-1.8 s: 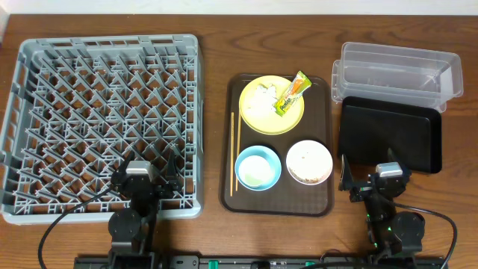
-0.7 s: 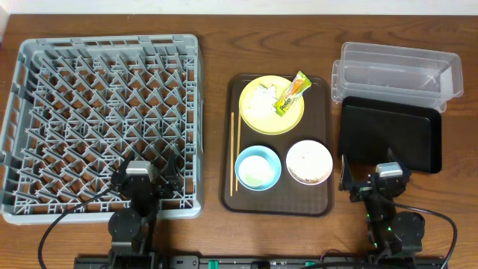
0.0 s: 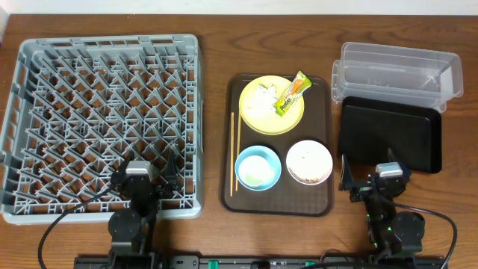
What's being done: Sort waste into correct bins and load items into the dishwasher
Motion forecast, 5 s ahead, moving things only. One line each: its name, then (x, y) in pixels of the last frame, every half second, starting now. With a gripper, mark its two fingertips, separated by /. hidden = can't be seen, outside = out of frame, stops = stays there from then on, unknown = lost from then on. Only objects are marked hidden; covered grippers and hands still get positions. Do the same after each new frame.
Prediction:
crumpled white napkin: (262, 99) (262, 99) (262, 99) (262, 99) (262, 99) (262, 99) (262, 99) (264, 85) (309, 74) (367, 72) hidden
robot's left gripper: (134, 152)/(171, 152) (134, 153)/(171, 152) (136, 152)/(172, 150) (133, 146)/(170, 142) stops
robot's right gripper: (344, 156)/(386, 151) (345, 155)/(386, 151) (348, 154)/(389, 152) (347, 131)/(389, 127) (321, 93)/(357, 83) (260, 90)/(286, 78) (254, 97)/(280, 90) (262, 97)/(266, 96) (324, 52)/(333, 52) (370, 49)/(408, 58) (311, 66)/(343, 69)

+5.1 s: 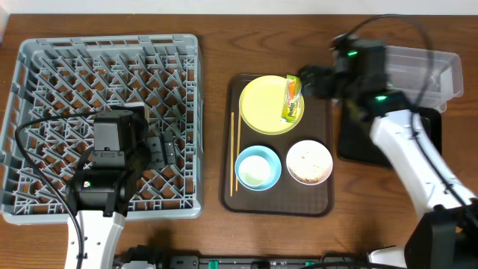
green and orange snack wrapper: (292, 99) hidden hidden hidden hidden (291, 99) hidden hidden hidden (438, 63) (408, 78)
robot's right gripper: (293, 77)/(326, 77) (276, 103)/(306, 107) (276, 104)/(304, 109) (275, 102)/(304, 106) (276, 107)/(302, 111) (275, 90)/(303, 92) (273, 106)/(294, 106) (299, 80)/(299, 80) (400, 68)/(400, 68) (431, 55)/(435, 67) (414, 45)/(427, 62)

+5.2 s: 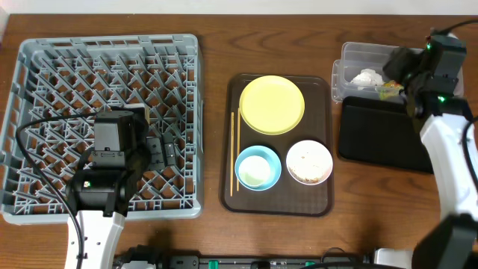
pale pink bowl: (309, 162) (309, 162) (309, 162) (309, 162) (309, 162) hidden hidden hidden hidden hidden (369, 112)
rice leftovers: (309, 163) (309, 163) (309, 163) hidden hidden hidden hidden hidden hidden hidden (370, 114)
robot's right gripper: (388, 55)/(407, 66) (315, 131)/(345, 129) (295, 175)/(316, 166) (287, 177)/(304, 169) (286, 181)/(301, 173) (287, 179)/(298, 174) (291, 182)/(298, 178) (294, 177)/(295, 176) (291, 155)/(291, 155) (314, 105)/(314, 105) (356, 105)/(356, 105)

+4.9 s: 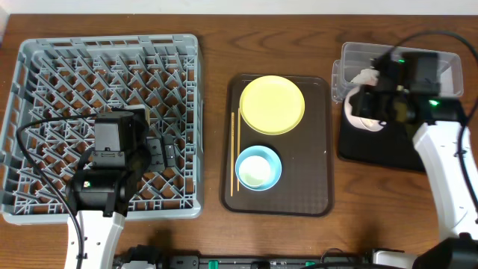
pale pink bowl: (367, 108) (375, 116) (383, 121) (393, 119) (414, 119) (413, 120) (406, 120) (415, 108) (409, 102) (408, 102) (366, 94)
rice leftovers: (367, 110) (378, 125) (387, 139) (393, 146) (397, 144) (402, 145) stops
robot's right gripper: (351, 101)/(351, 101) (372, 115)/(372, 115) (391, 116)/(391, 116) (401, 108)/(401, 108) (428, 108)/(428, 108) (427, 107)/(427, 107) (426, 105)/(426, 105) (436, 95)/(436, 95) (424, 91)/(424, 91) (418, 93)/(418, 93) (383, 90)/(383, 90)

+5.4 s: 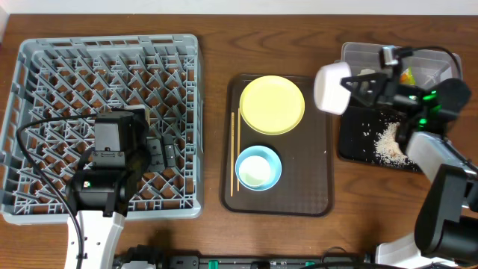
pale pink bowl: (333, 88) (296, 81) (287, 79) (286, 78) hidden (274, 93) stops
white cup: (255, 171) (255, 171) (255, 171) (255, 171) (255, 171) (255, 171) (255, 171) (255, 171) (255, 170) (256, 170) (277, 115)
robot's left gripper: (132, 146)/(170, 142) (132, 146)/(170, 142) (132, 146)/(170, 142) (132, 146)/(170, 142) (132, 146)/(170, 142) (132, 146)/(170, 142) (132, 146)/(170, 142) (132, 146)/(170, 142) (132, 146)/(170, 142) (133, 146)/(170, 143) (164, 132)/(196, 129)
robot's right gripper: (339, 82)/(339, 82) (292, 84)/(292, 84) (292, 53)/(292, 53) (273, 85)/(273, 85) (265, 100)/(265, 100) (255, 113)/(271, 102) (257, 116)/(284, 102) (259, 164)/(280, 154) (267, 164)/(267, 164) (269, 164)/(269, 164) (293, 114)/(293, 114)

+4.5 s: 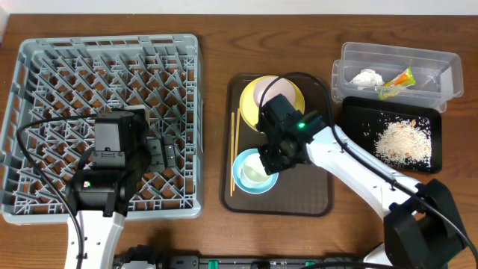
white cup: (256, 170) (277, 115) (268, 108) (268, 106) (268, 105) (268, 105) (268, 108) (272, 106) (274, 106) (270, 93) (269, 87)
robot's left gripper: (133, 146)/(170, 143) (164, 132)/(196, 129) (226, 103)/(240, 105) (271, 109)/(280, 116) (277, 109)/(285, 115) (277, 109)/(285, 115) (278, 109)/(285, 115) (278, 110)/(284, 114) (278, 110)/(284, 115) (264, 109)/(271, 111) (244, 109)/(253, 110)
robot's right gripper: (269, 164)/(269, 164) (293, 114)/(293, 114) (283, 104)/(283, 104) (280, 101)/(280, 101) (280, 101)/(280, 101) (280, 103)/(280, 103) (280, 106)/(280, 106) (280, 106)/(280, 106) (281, 110)/(282, 111) (294, 113)/(298, 115) (310, 115)/(316, 117)

